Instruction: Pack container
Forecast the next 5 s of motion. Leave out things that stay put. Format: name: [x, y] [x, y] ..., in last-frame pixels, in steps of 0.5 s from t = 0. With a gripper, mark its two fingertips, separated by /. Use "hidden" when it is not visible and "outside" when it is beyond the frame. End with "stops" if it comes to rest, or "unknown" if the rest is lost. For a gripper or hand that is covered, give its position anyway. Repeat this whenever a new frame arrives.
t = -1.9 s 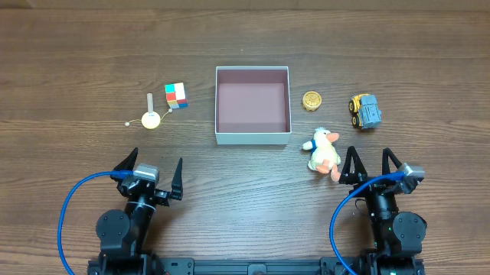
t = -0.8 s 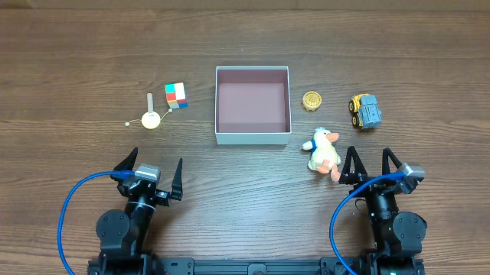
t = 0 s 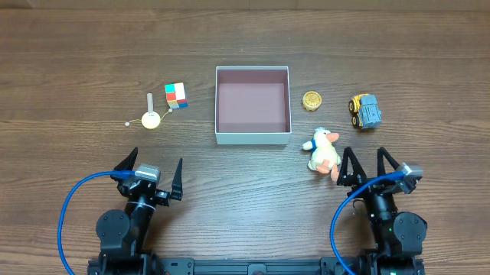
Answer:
robot's right gripper: [347, 150]/[379, 149] [352, 160]/[389, 146] [367, 109]/[411, 110] [355, 101]/[397, 108] [356, 86]/[397, 89] [354, 87]/[394, 84] [355, 95]/[392, 92] [350, 106]/[386, 103] [347, 118]/[381, 115] [350, 116]/[381, 113] [358, 115]/[381, 114]

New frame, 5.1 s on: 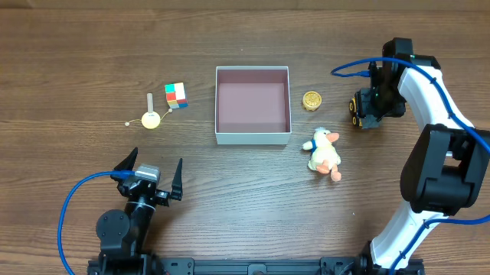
blue and yellow toy truck: [365, 111] [366, 110] [368, 89] [287, 84] [271, 86] [270, 91] [271, 96] [270, 104] stops
robot's right gripper: [359, 115]/[381, 114] [361, 115]/[377, 114] [363, 93]/[380, 94] [281, 83]/[299, 80] [257, 91]/[275, 90] [260, 96]/[277, 96] [265, 98]/[283, 98] [262, 99]/[285, 98] [263, 94]/[295, 93] [313, 39]/[355, 46] [331, 116]/[373, 118]

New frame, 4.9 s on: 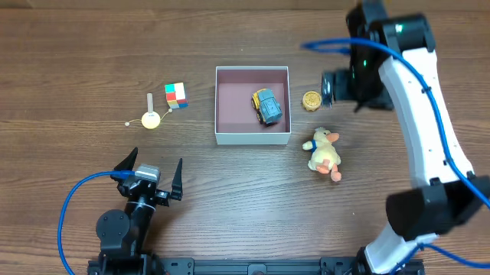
plush duck: [323, 154] [323, 154] [323, 154] [325, 153] [328, 153] [325, 115] [295, 82] [250, 95] [246, 99] [246, 102] [247, 112]
robot's right gripper: [327, 103]/[369, 105] [327, 144]/[367, 146] [312, 160]/[348, 161] [311, 163]/[343, 164] [321, 160]/[335, 160] [328, 129]/[338, 129] [285, 89]/[295, 89] [249, 104]/[258, 104] [241, 108]/[257, 107] [239, 108]/[259, 107] [236, 107]/[260, 105]

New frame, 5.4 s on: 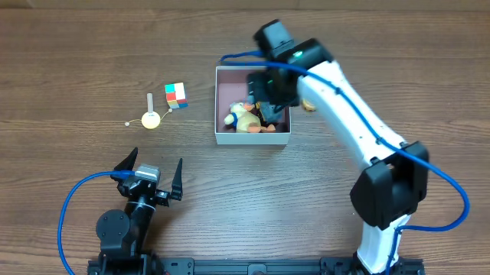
robot's right gripper: [253, 99]/[280, 99] [332, 79]/[362, 86] [325, 95]/[355, 99] [314, 101]/[344, 103] [307, 97]/[337, 98] [300, 96]/[329, 97] [300, 99]/[328, 100] [301, 105]/[329, 106] stops

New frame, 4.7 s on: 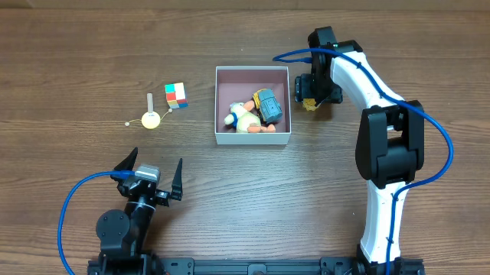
small round yellow toy: [312, 100] [312, 100] [315, 101] [319, 98] [287, 75] [268, 83] [249, 91] [234, 94] [238, 93] stops
robot's right gripper: [301, 100]/[327, 101] [303, 102]/[328, 102] [307, 101]/[324, 101] [311, 97]/[329, 97] [280, 74]/[300, 71] [253, 72]/[273, 67] [251, 75]/[273, 71] [273, 74]/[302, 70] [362, 72]/[399, 82] [380, 79]/[415, 95] [367, 88]/[402, 101]

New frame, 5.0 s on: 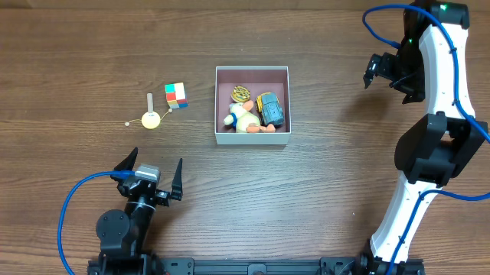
robot's left gripper: [139, 150]/[180, 160] [139, 150]/[180, 160] [138, 150]/[179, 160] [137, 150]/[179, 160] [158, 151]/[196, 171] [141, 144]/[186, 167] [141, 130]/[182, 142] [143, 138]/[179, 137] [117, 139]/[157, 130] [120, 93]/[161, 86] [146, 86]/[187, 88]
robot's right gripper: [367, 88]/[402, 101] [367, 88]/[403, 101] [367, 87]/[402, 100] [369, 66]/[403, 80] stops

